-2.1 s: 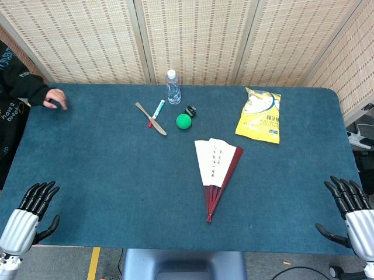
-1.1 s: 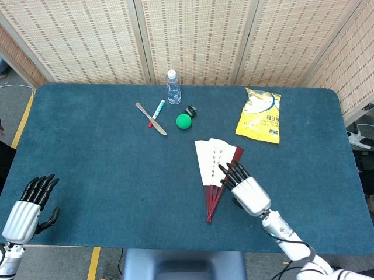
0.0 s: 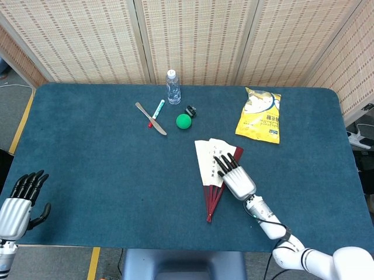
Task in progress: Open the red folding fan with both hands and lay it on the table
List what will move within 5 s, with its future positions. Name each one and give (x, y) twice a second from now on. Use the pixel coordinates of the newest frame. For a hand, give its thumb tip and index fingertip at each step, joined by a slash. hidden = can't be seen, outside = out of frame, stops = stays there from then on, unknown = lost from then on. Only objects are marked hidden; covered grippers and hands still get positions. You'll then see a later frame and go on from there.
red and white folding fan: (216, 168) (215, 167) (214, 164) (207, 165) (198, 155) (184, 158) (162, 167) (154, 172) (154, 171) (155, 170) (150, 171)
left robot hand: (49, 204)/(48, 174) (44, 201)/(43, 172) (45, 201)/(43, 172) (59, 203)/(58, 173) (95, 203)/(98, 171) (128, 198)/(134, 169) (146, 191)/(151, 166) (143, 183)/(147, 169) (143, 181)/(146, 168) (143, 181)/(145, 163) (144, 177)/(140, 161)
right robot hand: (223, 183)/(218, 171) (221, 182)/(216, 171) (218, 180)/(213, 169) (210, 175)/(205, 164) (203, 163)/(200, 150) (189, 163)/(185, 149) (167, 169)/(161, 153) (162, 172)/(156, 157) (161, 170)/(156, 156) (161, 169)/(157, 155) (158, 170)/(155, 157)

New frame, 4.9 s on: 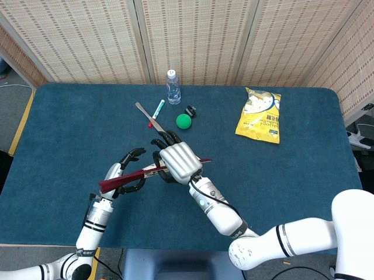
red and white folding fan: (150, 171) (149, 168) (151, 165) (164, 160) (182, 155) (200, 152) (165, 150) (154, 148) (157, 147) (164, 138) (165, 134)
left robot hand: (144, 178)/(139, 159) (143, 174)/(144, 166) (141, 170)/(138, 162) (129, 162)/(129, 157) (112, 156)/(112, 153) (106, 156)/(108, 155) (124, 175)/(116, 152) (132, 176)/(126, 152) (124, 165)/(116, 150) (112, 160)/(106, 152) (101, 163)/(97, 154)
right robot hand: (158, 171)/(155, 157) (157, 167)/(155, 154) (160, 165)/(158, 153) (176, 159)/(174, 148) (197, 156)/(193, 145) (200, 149)/(199, 141) (168, 146)/(165, 137) (158, 142)/(157, 134) (167, 137)/(166, 130) (186, 135)/(185, 128) (205, 143)/(203, 135)

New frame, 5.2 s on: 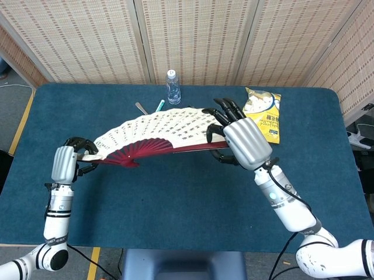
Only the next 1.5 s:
red and white folding fan: (164, 134) (169, 155) (189, 163) (200, 169)
left robot hand: (97, 164)/(93, 153) (90, 160)/(91, 146) (92, 166)/(95, 145) (92, 168)/(93, 143)
right robot hand: (211, 149)/(209, 141) (230, 168)/(229, 159) (244, 191)/(240, 177) (261, 202)/(251, 170)

